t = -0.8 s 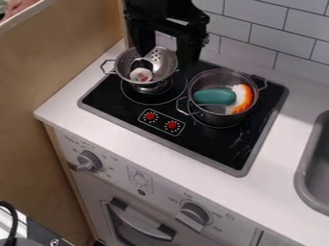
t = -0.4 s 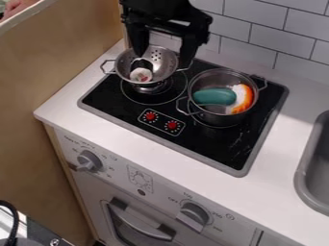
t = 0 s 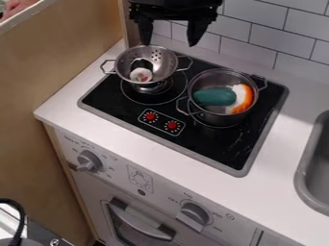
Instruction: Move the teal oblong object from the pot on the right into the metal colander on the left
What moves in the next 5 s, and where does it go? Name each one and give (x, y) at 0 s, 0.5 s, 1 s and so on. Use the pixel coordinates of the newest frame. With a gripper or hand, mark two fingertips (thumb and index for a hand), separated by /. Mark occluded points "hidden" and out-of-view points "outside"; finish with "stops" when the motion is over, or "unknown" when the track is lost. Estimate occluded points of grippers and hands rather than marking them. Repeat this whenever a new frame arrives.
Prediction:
teal oblong toy: (214, 97) (214, 97) (214, 97) (214, 97) (214, 97) (214, 98) (214, 95) (213, 92) (213, 89) (212, 88) (210, 72)
black robot gripper: (146, 46)/(191, 46) (154, 48)/(190, 42) (154, 49)/(188, 42) (174, 66)/(200, 55) (195, 83)/(212, 69) (215, 101)/(224, 82) (218, 106)/(226, 86) (217, 108)/(226, 87) (216, 107)/(224, 88) (215, 102)/(222, 86) (218, 82)/(223, 67)
human hand: (9, 11)/(2, 21) (9, 11)/(2, 21) (9, 11)/(2, 21) (10, 10)/(4, 20) (11, 9)/(6, 18) (12, 7)/(8, 17) stops

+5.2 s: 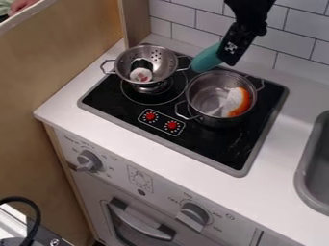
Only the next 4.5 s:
teal oblong toy: (211, 58) (185, 49) (165, 45) (154, 45) (143, 45) (149, 56) (154, 63) stops
black robot gripper: (222, 63)/(225, 50) (193, 59)/(202, 47) (170, 58)/(183, 47) (154, 61)/(169, 51) (139, 64)/(155, 55) (147, 74)/(166, 62) (144, 77)/(172, 64) (149, 67)/(183, 55) (146, 60)/(188, 55) (143, 53)/(192, 56)

